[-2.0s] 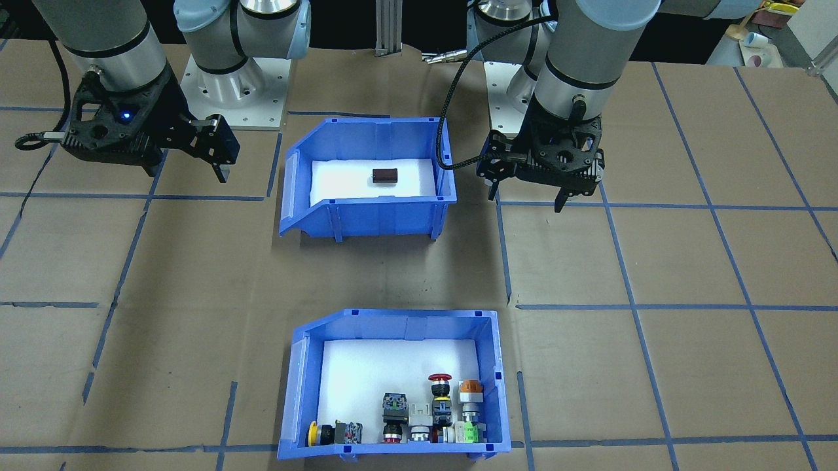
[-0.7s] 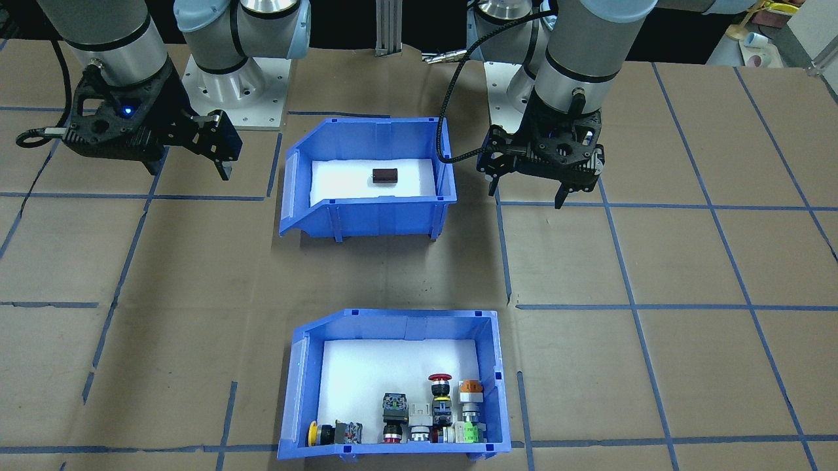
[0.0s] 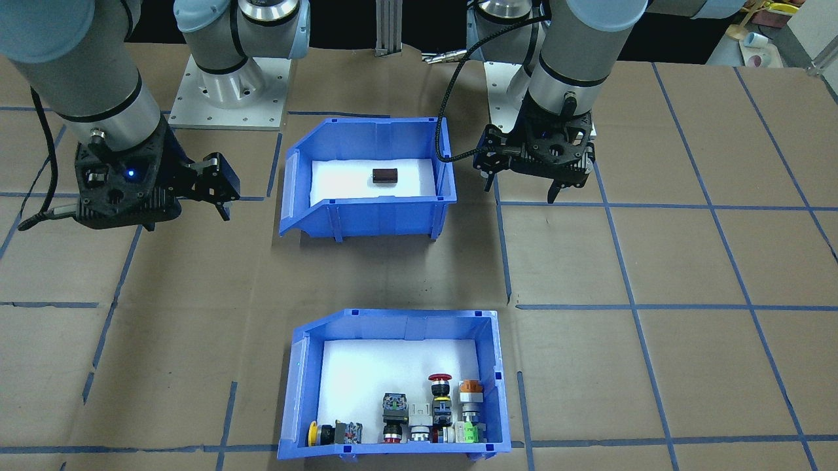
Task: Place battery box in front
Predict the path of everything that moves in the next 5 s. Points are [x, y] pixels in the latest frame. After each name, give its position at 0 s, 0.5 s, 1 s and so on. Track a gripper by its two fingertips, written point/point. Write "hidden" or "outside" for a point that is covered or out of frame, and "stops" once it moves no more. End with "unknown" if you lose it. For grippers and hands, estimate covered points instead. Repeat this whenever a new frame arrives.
blue bin with black batteries: [369, 178] [369, 178] [369, 178] [369, 178] [369, 178] [369, 178] [369, 178] [373, 177] [382, 173] [393, 174] [442, 233]
blue bin with colourful push buttons: [395, 383] [395, 383] [395, 383] [395, 383] [395, 383] [395, 383] [395, 383] [386, 385] [359, 390] [327, 393] [212, 366]
left gripper: [149, 230]/[227, 218] [201, 279]/[261, 263] [266, 317]/[306, 296] [359, 325]/[375, 297] [404, 336]/[408, 308] [419, 342]/[419, 319] [418, 345]/[418, 330] [408, 348]/[408, 339] [382, 351]/[383, 343] [349, 353]/[350, 345] [217, 322]/[219, 315]
right gripper: [487, 191]/[550, 203] [459, 165]/[509, 162] [432, 138]/[466, 124] [409, 115]/[420, 99] [403, 113]/[408, 97] [398, 119]/[401, 106] [394, 129]/[396, 119] [395, 135]/[396, 127] [404, 135]/[405, 128] [416, 138]/[417, 132] [463, 191]/[466, 185]

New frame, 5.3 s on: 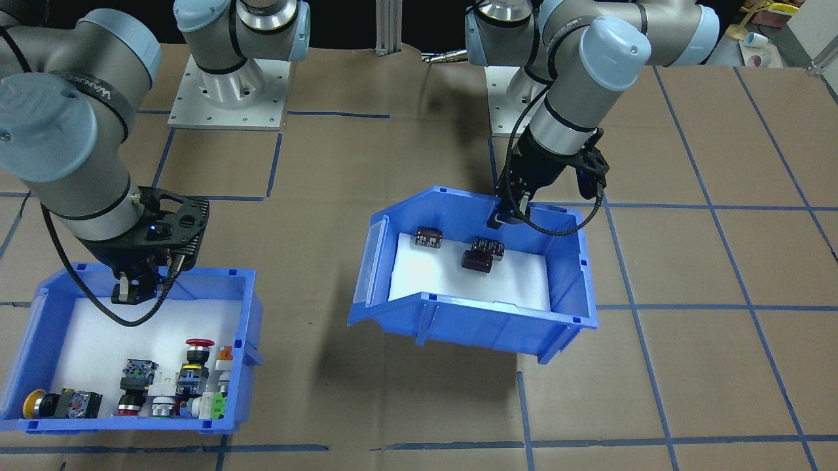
blue bin with black batteries: [474, 272] [440, 313] [405, 355] [385, 380] [386, 383] [387, 385] stops
blue bin with colourful push buttons: [136, 348] [139, 307] [141, 265] [149, 235] [164, 222] [180, 209] [202, 200] [231, 195] [263, 193] [298, 195] [327, 196]
left gripper: [128, 302]/[132, 294] [134, 259]/[137, 253] [139, 217]/[142, 211] [150, 186]/[153, 181] [169, 174]/[171, 169] [188, 162]/[190, 156] [213, 153]/[215, 148] [244, 149]/[245, 144] [277, 148]/[278, 143] [312, 151]/[313, 146] [341, 154]/[341, 148]
right gripper: [495, 226]/[499, 220] [465, 271]/[469, 264] [435, 315]/[438, 307] [417, 342]/[420, 334] [416, 344]/[418, 336] [414, 346]/[416, 338] [416, 348]/[417, 339] [420, 352]/[420, 340] [435, 327]/[451, 315] [462, 275]/[510, 265] [488, 227]/[562, 221]

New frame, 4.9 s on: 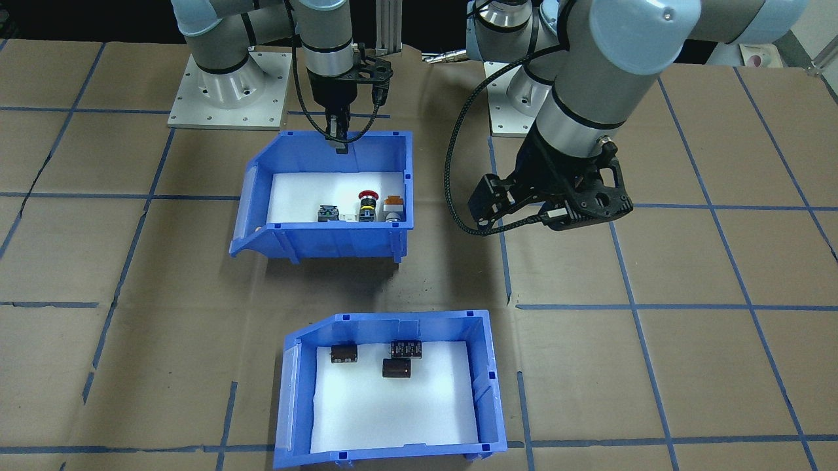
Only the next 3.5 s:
left gripper: [340, 153]/[340, 148] [345, 157]/[345, 150] [350, 161]/[350, 152] [347, 158]/[347, 142] [298, 162]/[319, 143] [240, 167]/[287, 148] [189, 174]/[256, 160] [170, 181]/[240, 183]
right gripper: [483, 233]/[557, 225] [509, 204]/[582, 203] [534, 175]/[608, 182] [535, 157]/[605, 168] [532, 151]/[601, 163] [530, 147]/[600, 160] stops

